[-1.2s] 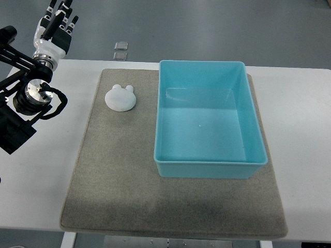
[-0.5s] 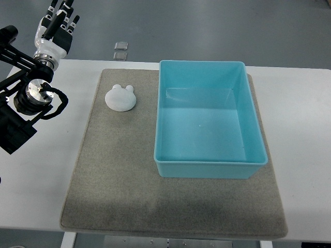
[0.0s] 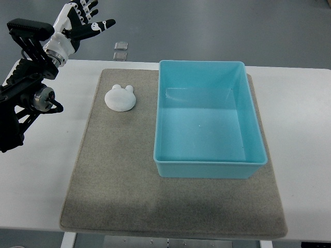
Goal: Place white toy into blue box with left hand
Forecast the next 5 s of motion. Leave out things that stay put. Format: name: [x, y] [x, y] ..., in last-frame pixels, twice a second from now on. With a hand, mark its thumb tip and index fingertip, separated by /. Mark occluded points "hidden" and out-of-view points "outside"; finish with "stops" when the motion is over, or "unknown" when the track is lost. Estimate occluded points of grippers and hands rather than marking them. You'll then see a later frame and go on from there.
white toy with round ears: [121, 99] [121, 99] [121, 99] [121, 99] [121, 99] [120, 99] [119, 100] [119, 86] [119, 72] [156, 86] [193, 100]
black and white robot hand: [114, 22]/[93, 0] [126, 57]/[118, 13] [109, 79]/[115, 35] [102, 99]/[116, 60] [109, 107]/[125, 71] [110, 107]/[124, 82] [111, 108]/[123, 92] [113, 90]/[120, 77] [115, 72]/[119, 60] [151, 86]/[157, 75] [187, 100]/[195, 89]

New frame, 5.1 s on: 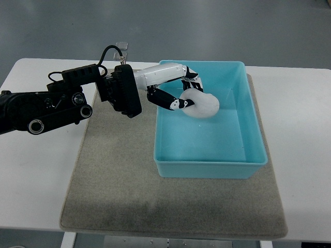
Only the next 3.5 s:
white toy with round ears: [200, 103] [208, 110] [216, 114] stops
black and white robot hand: [193, 103]/[202, 91] [194, 112]/[210, 85] [179, 84]/[188, 42] [138, 21]/[116, 0] [91, 9]/[65, 1] [83, 8]/[60, 3] [81, 11]/[59, 6] [80, 13]/[57, 9]

